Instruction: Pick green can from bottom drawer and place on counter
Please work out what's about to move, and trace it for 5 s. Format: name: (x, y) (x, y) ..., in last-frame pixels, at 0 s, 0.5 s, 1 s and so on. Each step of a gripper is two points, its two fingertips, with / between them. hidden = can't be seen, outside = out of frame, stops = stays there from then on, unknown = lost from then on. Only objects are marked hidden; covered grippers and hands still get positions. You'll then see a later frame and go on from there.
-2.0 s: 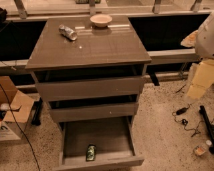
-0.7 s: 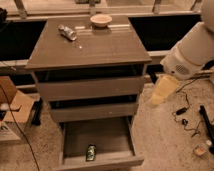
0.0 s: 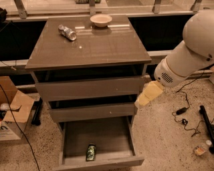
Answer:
robot gripper: (137, 106)/(159, 71) (131, 106)/(155, 75) (115, 106)/(142, 85) (110, 107)/(138, 91) (107, 107)/(136, 95) (103, 110)/(133, 103) (97, 118)/(130, 121) (96, 123)/(127, 131) (96, 123)/(127, 132) (94, 122)/(122, 135) (91, 125)/(116, 141)

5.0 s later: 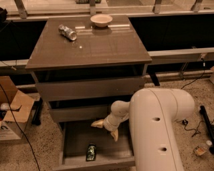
green can: (91, 152) (91, 152) (91, 152) (91, 153) (91, 155) (91, 157) (91, 157) (97, 147) (104, 140) (114, 136) (129, 119)
robot gripper: (91, 125)/(116, 141) (86, 132)/(109, 148) (81, 137)/(103, 153) (79, 142)/(100, 157) (82, 150)/(98, 161) (84, 155)/(96, 163) (86, 155)/(96, 162) (92, 144)/(101, 152) (98, 137)/(108, 145) (108, 134)/(119, 141) (121, 121)/(132, 123)

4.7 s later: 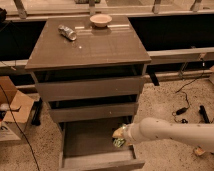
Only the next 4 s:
green can: (120, 136) (134, 111) (139, 89) (138, 76) (134, 63) (128, 47) (117, 36) (108, 37) (107, 42)
robot gripper: (113, 136)/(125, 142) (125, 113)/(136, 113) (130, 92)/(139, 90) (130, 79)/(139, 75) (125, 67)/(135, 63) (118, 51)/(128, 47) (108, 41)/(118, 37) (99, 41)/(110, 34) (93, 42)/(109, 29)

